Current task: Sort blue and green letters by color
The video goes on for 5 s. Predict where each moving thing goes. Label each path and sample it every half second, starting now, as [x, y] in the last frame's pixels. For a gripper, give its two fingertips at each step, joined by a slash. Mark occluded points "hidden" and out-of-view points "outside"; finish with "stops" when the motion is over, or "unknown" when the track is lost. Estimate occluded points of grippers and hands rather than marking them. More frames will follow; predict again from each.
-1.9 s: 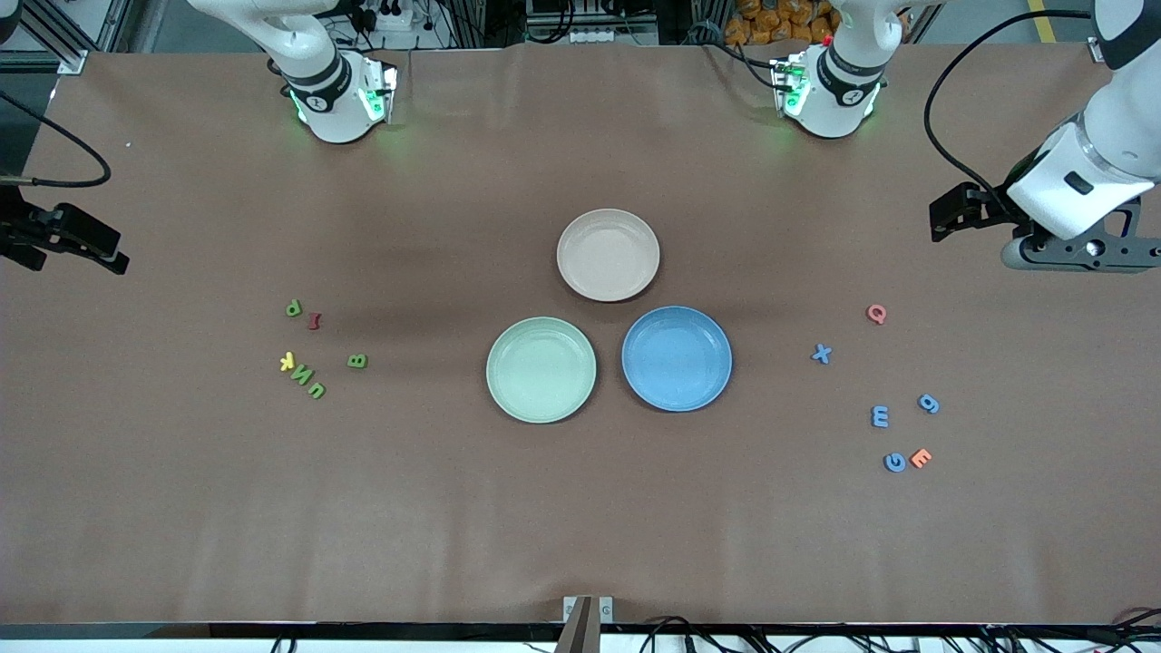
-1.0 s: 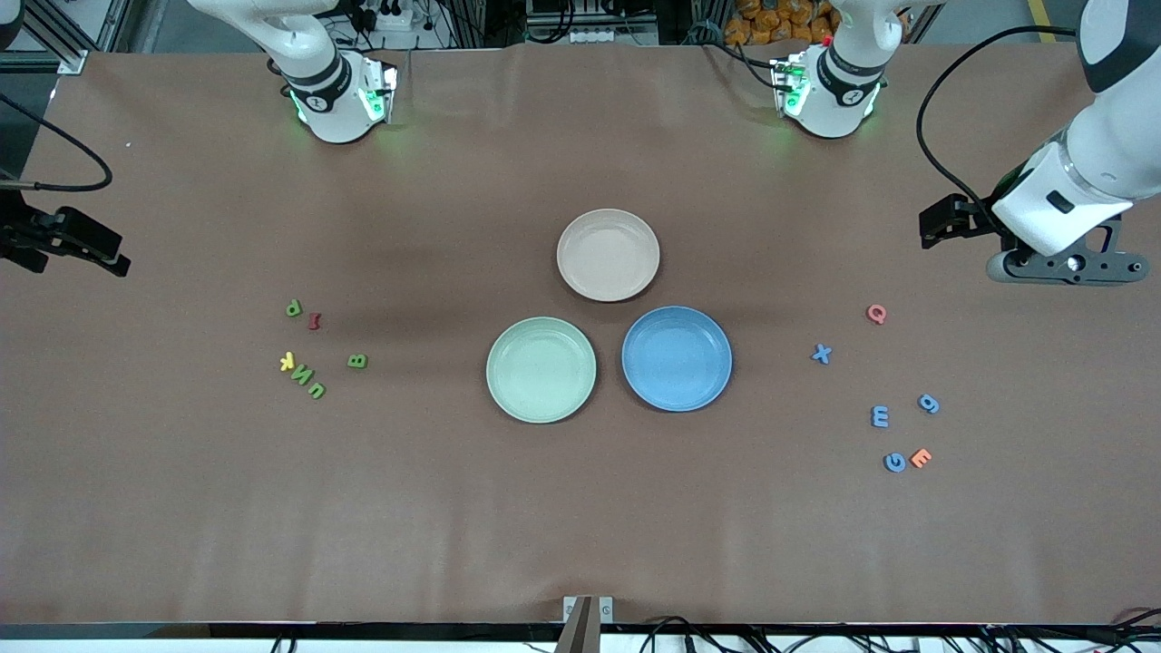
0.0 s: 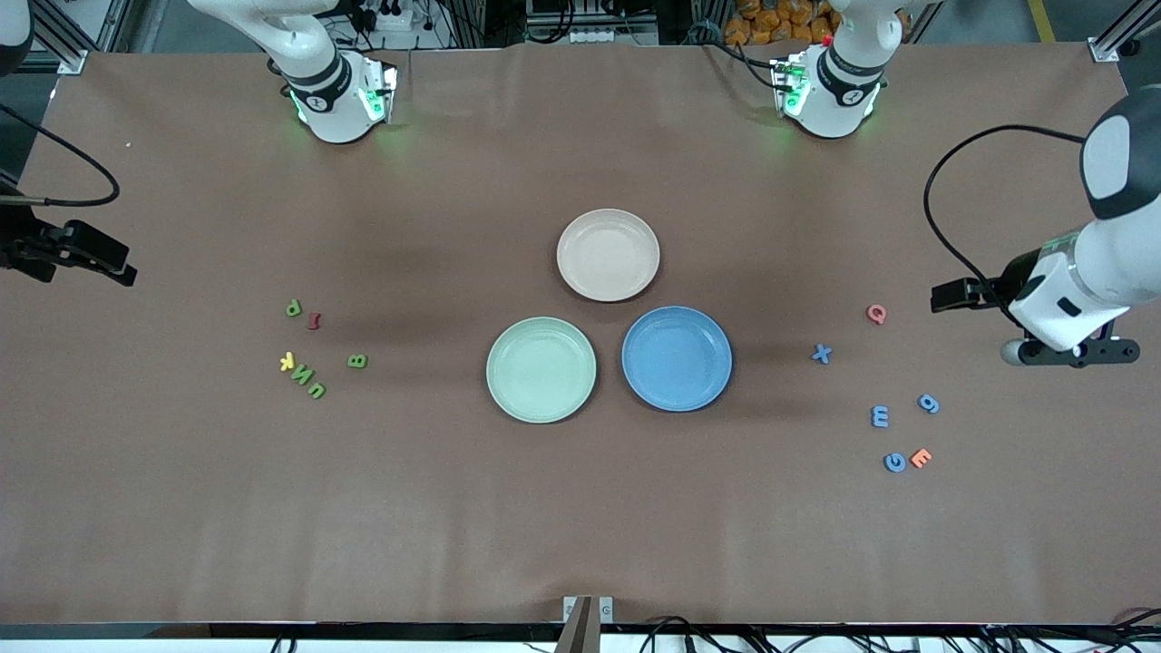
robot's left gripper: [935, 307]/[998, 305] [920, 357]/[978, 355] [891, 394]/[942, 394] [867, 409]/[916, 409] [866, 412]/[915, 412] [868, 413]/[917, 413] [870, 414]/[919, 413] [864, 413]/[913, 411] [861, 412]/[909, 410] [877, 415]/[894, 414] [877, 420]/[892, 419]
robot's right gripper: [58, 276]/[132, 279] [65, 284]/[140, 286] [69, 285]/[145, 286] [98, 302]/[168, 303] [140, 355]/[206, 355] [198, 388]/[256, 394] [257, 378]/[306, 394] [297, 379]/[337, 399] [313, 363]/[351, 385] [332, 356]/[369, 378] [338, 353]/[374, 373]

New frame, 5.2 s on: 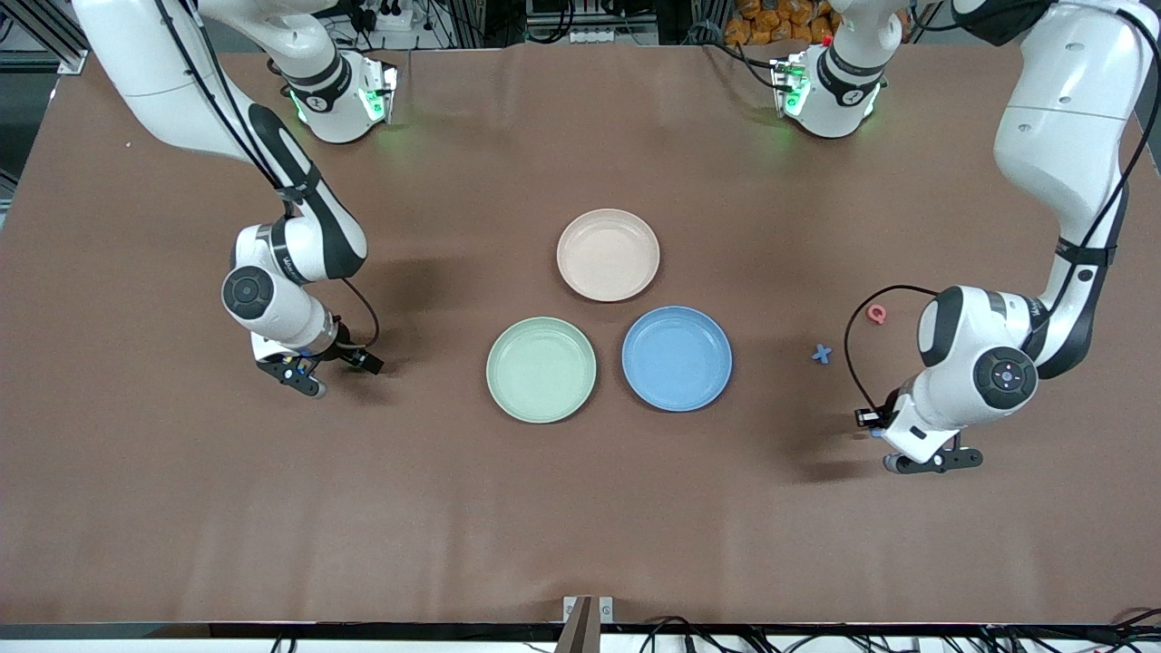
blue letter E: [876, 423] hidden hidden hidden [680, 365] stops
robot's left gripper: [866, 425]/[881, 423] [769, 399]/[784, 396] [674, 354]/[688, 351] [668, 357]/[701, 349] [713, 372]/[761, 362] [803, 361]/[854, 361] [803, 340]/[853, 350] [812, 340]/[857, 356] [809, 342]/[854, 359] [813, 351]/[839, 360] [821, 356]/[835, 361]
robot's right gripper: [339, 347]/[376, 367] [340, 349]/[375, 367] [350, 356]/[366, 365] [345, 361]/[359, 369] [335, 366]/[349, 374] [403, 366]/[418, 375] [501, 367]/[516, 377] [536, 358]/[552, 369] [508, 360]/[546, 385] [398, 374]/[440, 393] [324, 374]/[368, 391]

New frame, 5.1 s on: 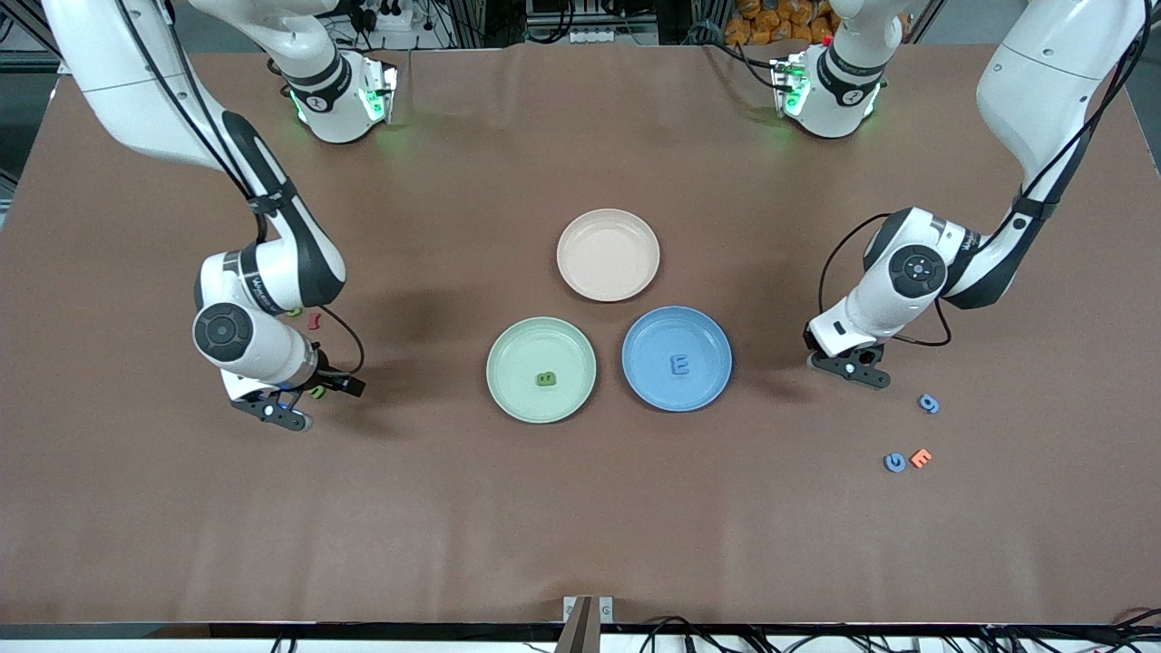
robot's left gripper: [818, 357]/[832, 361] [778, 363]/[793, 366] [701, 342]/[716, 343] [684, 335]/[717, 338] [746, 365]/[795, 364] [854, 393]/[904, 388] [919, 402]/[965, 387] [910, 419]/[952, 401] [904, 418]/[945, 400] [912, 414]/[953, 394] [918, 412]/[942, 401]
robot's right gripper: [311, 372]/[355, 389] [302, 371]/[345, 386] [302, 376]/[335, 386] [301, 382]/[330, 391] stops

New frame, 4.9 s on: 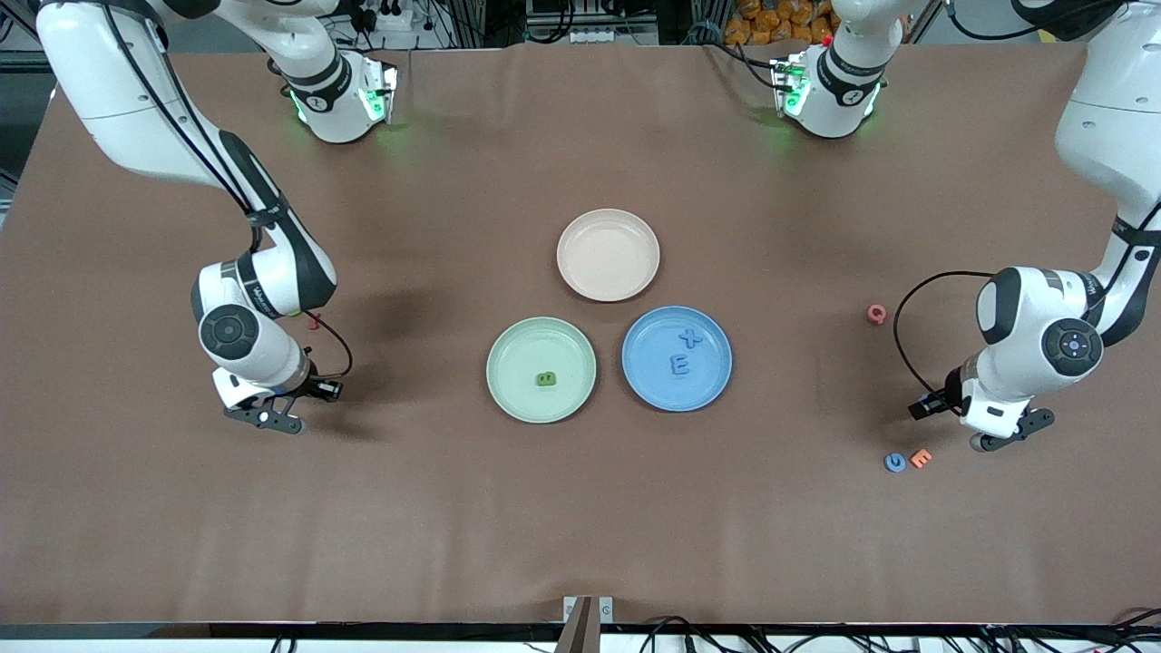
rounded blue letter: [929, 403] [927, 403] [873, 410] [724, 379] hidden hidden [646, 350] stops
robot's left gripper: [918, 413]/[946, 399] [920, 407]/[934, 401] [871, 413]/[885, 407] [736, 384]/[750, 378] [658, 349]/[673, 343] [640, 339]/[655, 334] [632, 345]/[671, 331] [721, 388]/[770, 378] [840, 406]/[892, 411] [881, 417]/[930, 433] [873, 445]/[922, 462]
robot's right gripper: [308, 392]/[328, 397] [310, 394]/[324, 397] [308, 395]/[322, 398] [307, 403]/[321, 407] [378, 406]/[392, 411] [451, 392]/[464, 399] [474, 380]/[485, 388] [508, 359]/[519, 367] [502, 352]/[530, 371] [451, 373]/[496, 390] [374, 391]/[425, 397]

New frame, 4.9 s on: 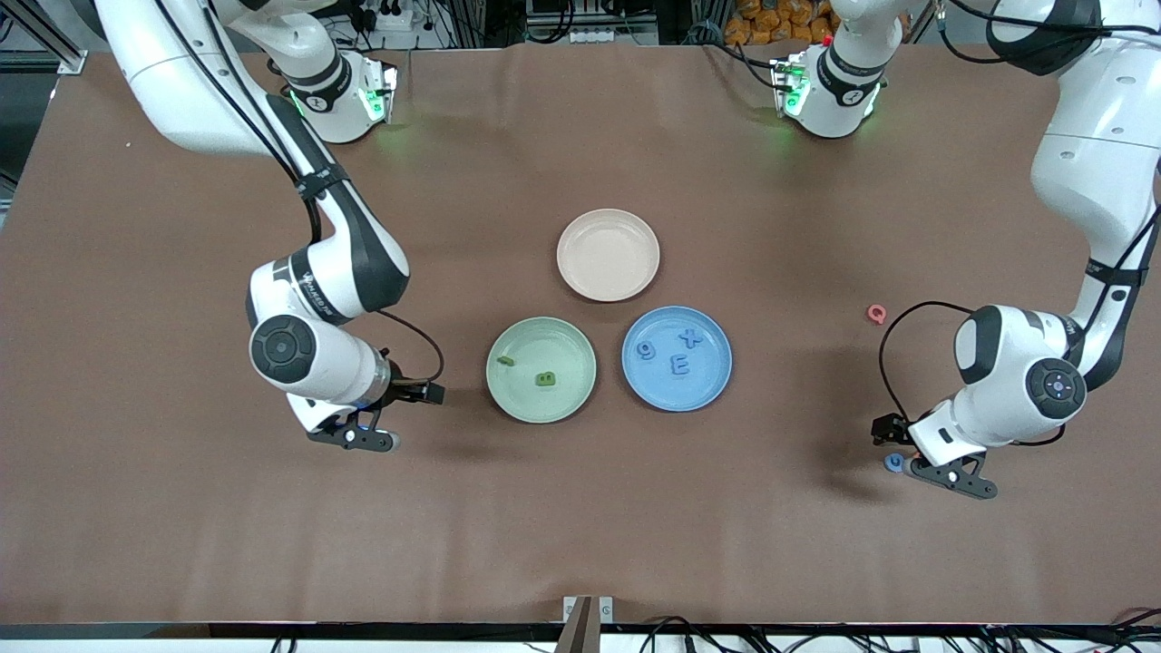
blue letter G: [894, 463] [894, 463] [894, 463] [894, 463] [894, 463] [894, 463] [894, 463] [892, 461] [890, 462] [872, 457] [809, 434]
robot's left gripper: [878, 442]/[927, 458] [859, 448]/[907, 465] [866, 447]/[914, 463] [866, 448]/[914, 463] [863, 449]/[912, 466] [864, 449]/[913, 467] [861, 450]/[910, 465] [864, 451]/[911, 465] [876, 458]/[897, 463] [868, 458]/[887, 462] [808, 442]/[827, 441]
robot's right gripper: [384, 390]/[434, 397] [328, 389]/[379, 395] [279, 391]/[328, 400] [274, 398]/[318, 406] [279, 389]/[320, 397] [282, 389]/[322, 396] [282, 388]/[322, 396] [288, 386]/[322, 393] [287, 384]/[320, 391] stops

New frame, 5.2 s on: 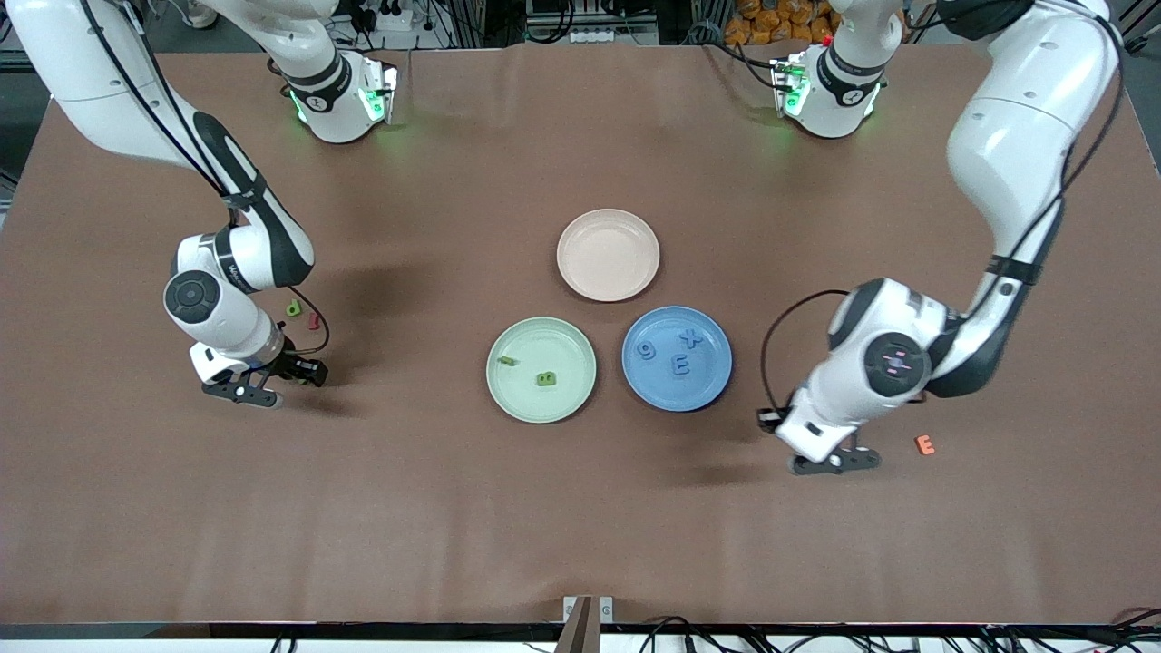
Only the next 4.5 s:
blue letter G: [775, 421] hidden hidden hidden hidden [704, 354] stops
robot's left gripper: [770, 428]/[789, 426] [687, 382]/[706, 380] [688, 356]/[706, 354] [685, 351]/[717, 347] [718, 376]/[768, 369] [749, 387]/[800, 379] [786, 380]/[838, 377] [817, 354]/[871, 356] [870, 315]/[927, 319] [891, 283]/[952, 286]
robot's right gripper: [287, 375]/[319, 382] [289, 375]/[318, 382] [296, 378]/[313, 381] [295, 377]/[312, 381] [282, 381]/[300, 385] [336, 390]/[353, 394] [428, 386]/[445, 390] [495, 373]/[512, 378] [519, 354]/[544, 359] [489, 366]/[536, 375]

